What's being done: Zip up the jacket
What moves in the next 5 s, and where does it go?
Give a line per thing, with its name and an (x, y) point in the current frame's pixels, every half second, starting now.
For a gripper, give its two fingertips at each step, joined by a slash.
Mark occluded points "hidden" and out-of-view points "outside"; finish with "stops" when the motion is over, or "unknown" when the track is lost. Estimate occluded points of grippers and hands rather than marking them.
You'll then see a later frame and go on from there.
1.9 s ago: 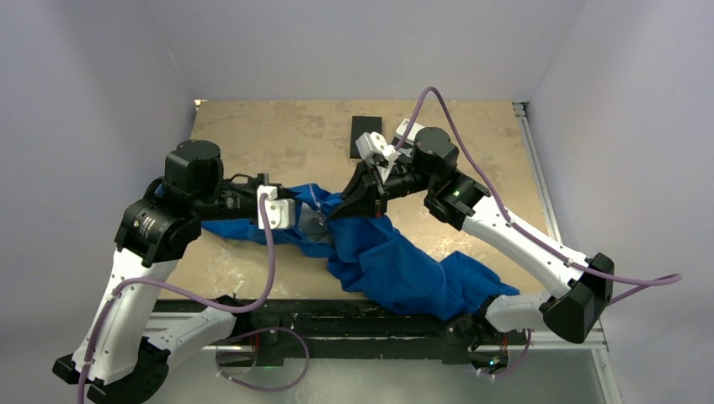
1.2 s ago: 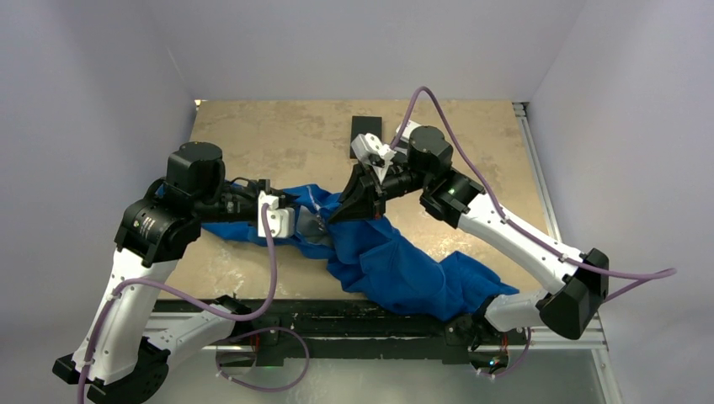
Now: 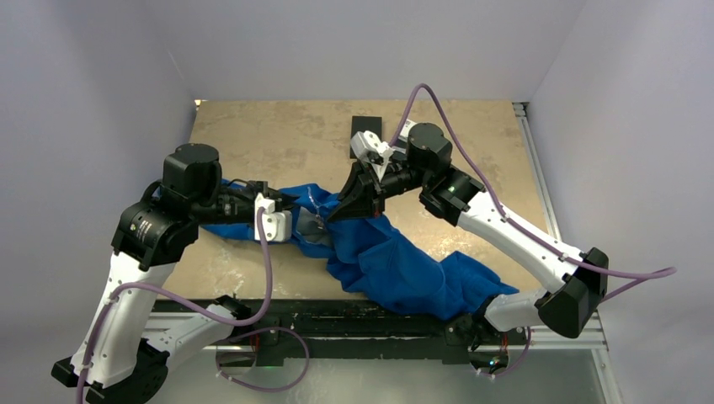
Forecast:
blue zip jacket: (363, 249) (363, 249) (363, 249) (363, 249) (360, 248) (356, 245) (351, 243) (349, 245) stops
robot's left gripper: (303, 199)/(303, 201) (302, 199)/(302, 201) (302, 200)/(302, 202) (302, 200)/(302, 202) (300, 205)/(300, 207) (299, 209)/(299, 211) (289, 188)/(289, 190) (300, 191)/(306, 227) (321, 206)/(320, 232) (334, 212)/(333, 219) (331, 215)/(331, 223)
robot's right gripper: (325, 214)/(325, 213) (328, 217)/(327, 216) (327, 216)/(327, 215) (326, 213)/(326, 212) (326, 216)/(325, 215) (324, 217)/(323, 216) (348, 181)/(348, 179) (336, 207)/(336, 206) (331, 217)/(331, 215) stops

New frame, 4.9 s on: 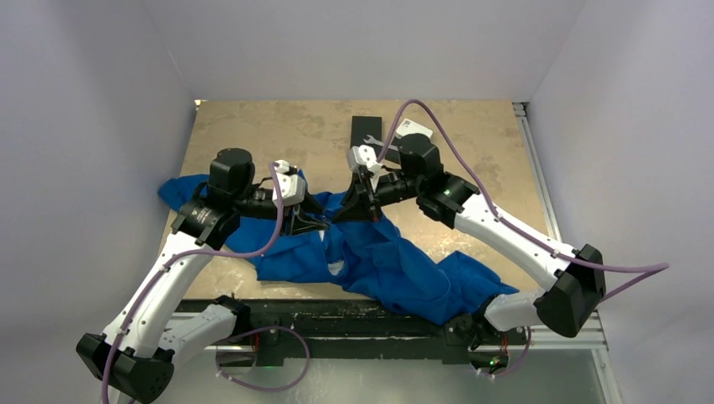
robot's left gripper: (331, 214)/(330, 225) (331, 213)/(331, 216) (327, 211)/(328, 215) (327, 210)/(328, 217) (291, 185)/(313, 211) (307, 179)/(316, 210) (329, 201)/(329, 229) (330, 218)/(329, 227) (324, 229)/(324, 235) (324, 229)/(323, 237) (328, 221)/(328, 222)
robot's right gripper: (331, 217)/(331, 215) (331, 215)/(331, 212) (329, 218)/(328, 198) (331, 216)/(331, 215) (346, 217)/(346, 216) (353, 229)/(353, 228) (343, 226)/(343, 225) (334, 227)/(334, 226) (333, 227)/(333, 226) (333, 230)/(333, 229) (333, 240)/(334, 229)

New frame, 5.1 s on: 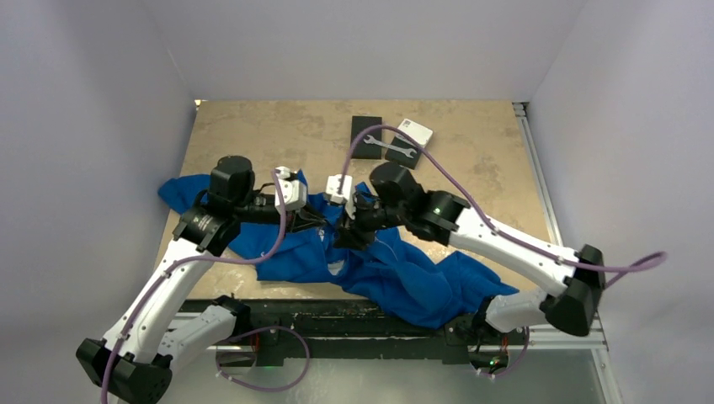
blue zip jacket: (348, 249) (348, 249) (348, 249) (348, 249) (348, 249) (348, 232) (346, 186) (344, 182) (341, 191) (339, 200) (338, 202)
robot's left gripper: (329, 220)/(329, 221) (332, 211)/(332, 213) (334, 212)/(334, 214) (288, 170)/(312, 190) (278, 188)/(306, 195) (298, 191)/(307, 191) (274, 57)/(276, 58) (293, 84)/(295, 86) (327, 247)/(327, 249) (337, 253)/(334, 263) (345, 258)/(335, 283)
robot's right gripper: (332, 243)/(335, 227) (325, 223)/(326, 213) (332, 221)/(332, 219) (344, 222)/(344, 221) (349, 224)/(349, 223) (349, 223)/(350, 222) (367, 165)/(367, 164) (386, 101)/(387, 100) (366, 213)/(367, 212) (367, 221)/(367, 220) (367, 224)/(368, 223)

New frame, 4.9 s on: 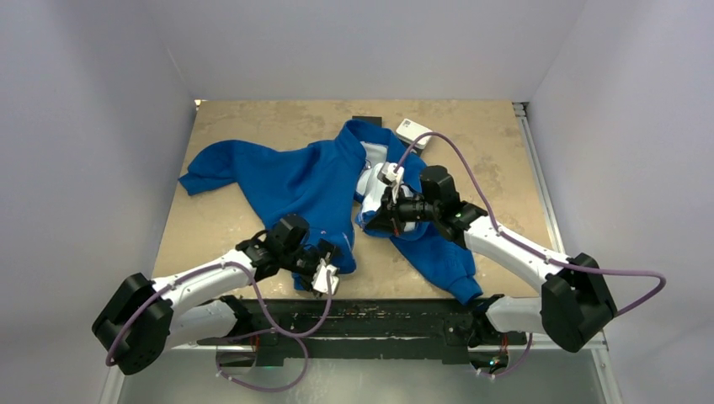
robot's left gripper: (344, 257)/(333, 283) (351, 260)/(343, 283) (354, 253)/(349, 279) (353, 255)/(346, 279) (351, 254)/(349, 266) (352, 247)/(350, 263) (348, 245)/(348, 257) (350, 242)/(350, 255) (348, 230)/(350, 244) (351, 234)/(352, 251) (353, 238)/(354, 265)
robot's right gripper: (366, 223)/(367, 223) (372, 221)/(372, 220) (374, 216)/(374, 215) (373, 218)/(373, 217) (373, 218)/(373, 217) (366, 229)/(366, 229) (355, 246)/(356, 245) (350, 244)/(351, 243) (360, 239)/(360, 239) stops

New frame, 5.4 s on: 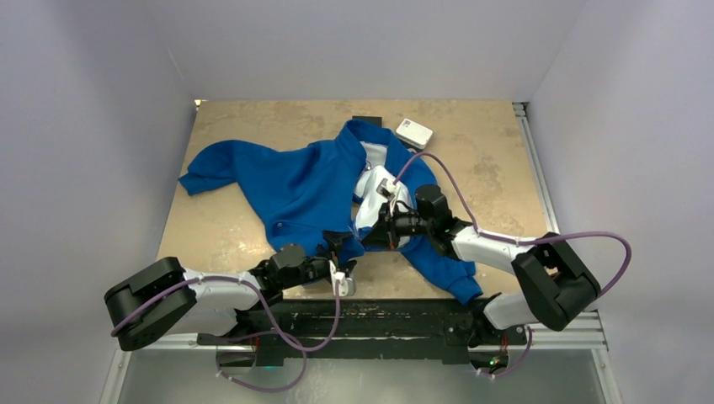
robot's left gripper: (354, 233)/(356, 260) (356, 236)/(358, 252) (355, 240)/(355, 243) (329, 205)/(329, 207) (327, 225)/(327, 226) (331, 218)/(330, 220) stops
robot's right gripper: (360, 241)/(360, 241) (358, 243)/(358, 242) (364, 247)/(364, 246) (361, 240)/(361, 239) (343, 235)/(343, 234) (343, 231)/(342, 230) (342, 229)/(342, 228) stops

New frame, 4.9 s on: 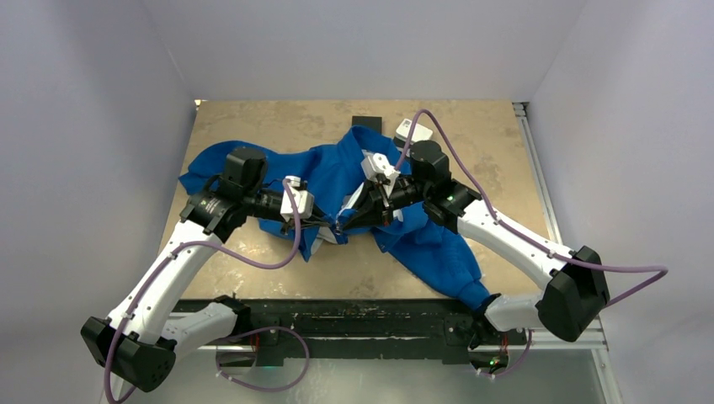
robot's left gripper: (333, 221)/(332, 223) (332, 222)/(332, 224) (332, 221)/(332, 223) (332, 222)/(332, 224) (330, 228)/(329, 230) (329, 239)/(328, 241) (328, 243)/(328, 245) (324, 204)/(324, 244) (292, 177)/(313, 217) (283, 173)/(309, 208) (305, 173)/(327, 205)
robot's right gripper: (340, 225)/(340, 224) (339, 224)/(339, 223) (339, 222)/(338, 221) (337, 221)/(337, 220) (333, 222)/(333, 221) (330, 231)/(330, 230) (329, 235)/(329, 234) (327, 232)/(327, 231) (315, 208)/(315, 207) (305, 173)/(305, 173) (309, 177)/(309, 177)

